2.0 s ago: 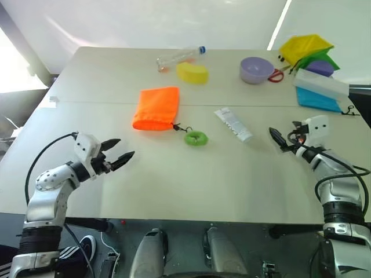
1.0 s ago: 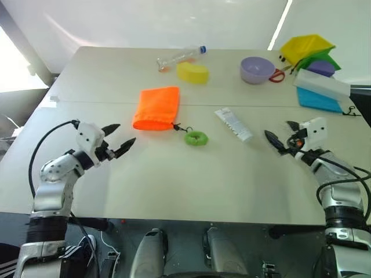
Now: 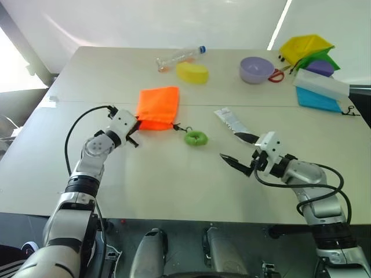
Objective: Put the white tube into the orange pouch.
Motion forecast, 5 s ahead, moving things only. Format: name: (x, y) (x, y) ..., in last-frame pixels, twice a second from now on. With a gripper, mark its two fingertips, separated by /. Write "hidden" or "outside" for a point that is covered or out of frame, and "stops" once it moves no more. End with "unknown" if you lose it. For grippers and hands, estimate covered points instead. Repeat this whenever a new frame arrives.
orange drawstring pouch: (157, 109) (155, 113) stops
white tube: (234, 125) (234, 125) (234, 125) (234, 125) (233, 124) (233, 124) (232, 124) (232, 123) (232, 123) (205, 131) (182, 149)
left gripper: (139, 116)/(141, 121) (139, 131)/(143, 133) (147, 131)/(151, 133) (152, 125)/(157, 126) stops
right gripper: (220, 153)/(234, 134) (225, 151)/(241, 131) (231, 144)/(249, 126) (238, 139)/(257, 129) (238, 135)/(250, 130) (242, 133)/(247, 129) (238, 138)/(251, 131) (235, 141)/(248, 133) (237, 140)/(248, 133) (216, 153)/(227, 143) (193, 168)/(204, 156)

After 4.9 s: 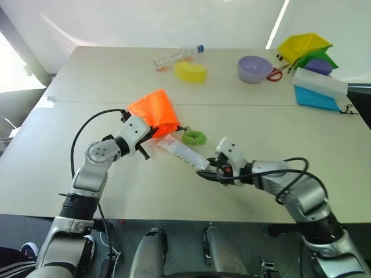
orange drawstring pouch: (154, 114) (154, 113) (151, 114) (147, 115) (145, 117) (142, 119) (142, 120) (141, 120) (140, 121) (142, 122) (144, 122)
white tube: (183, 152) (175, 136) (163, 130) hidden hidden hidden hidden hidden hidden hidden hidden
green ring: (194, 138) (193, 137) hidden (189, 133) (187, 132) (185, 132) (185, 132) (184, 132) (183, 133) (188, 135) (194, 134)
left gripper: (155, 126)/(159, 128) (153, 128)/(157, 130) (153, 128)/(157, 129) (154, 129)/(158, 130) (153, 130)/(157, 131) (153, 131)/(157, 133) (149, 139)/(153, 141) (144, 144)/(148, 145) (140, 145)/(143, 147) (141, 147)/(147, 156) (146, 134)/(152, 149)
right gripper: (196, 172)/(207, 159) (183, 153)/(194, 142) (170, 147)/(179, 136) (156, 139)/(164, 129) (149, 140)/(156, 127) (143, 145)/(156, 128) (163, 145)/(179, 128) (173, 138)/(186, 125) (181, 135)/(186, 129) (188, 135)/(191, 132) (194, 134)/(198, 131)

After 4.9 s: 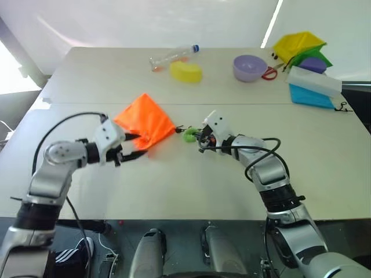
green ring: (194, 135) (198, 132) (202, 131) (202, 128) (201, 124) (200, 116) stops
left gripper: (141, 136)/(148, 151) (165, 126)/(171, 140) (178, 124)/(182, 137) (180, 124)/(184, 137) (182, 127)/(185, 136) (180, 129)/(182, 135) (181, 121)/(187, 132) (182, 114)/(191, 129) (189, 118)/(194, 128) (190, 121)/(192, 125) (184, 124)/(186, 128)
right gripper: (193, 134)/(197, 131) (198, 132)/(201, 129) (203, 131)/(206, 128) (203, 128)/(207, 126) (202, 123)/(206, 121) (201, 116)/(204, 113) stops

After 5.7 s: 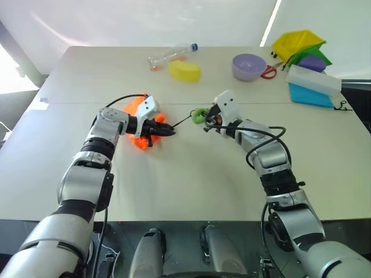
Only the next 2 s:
green ring: (201, 116) (208, 118) (210, 120) (214, 123) (217, 156)
left gripper: (174, 129)/(176, 133) (164, 133)/(165, 138) (154, 138)/(155, 144) (149, 143)/(151, 155) (142, 116)/(149, 136)
right gripper: (202, 115)/(205, 112) (208, 117)/(211, 114) (210, 118)/(213, 116) (214, 123)/(219, 119) (212, 156)/(223, 137)

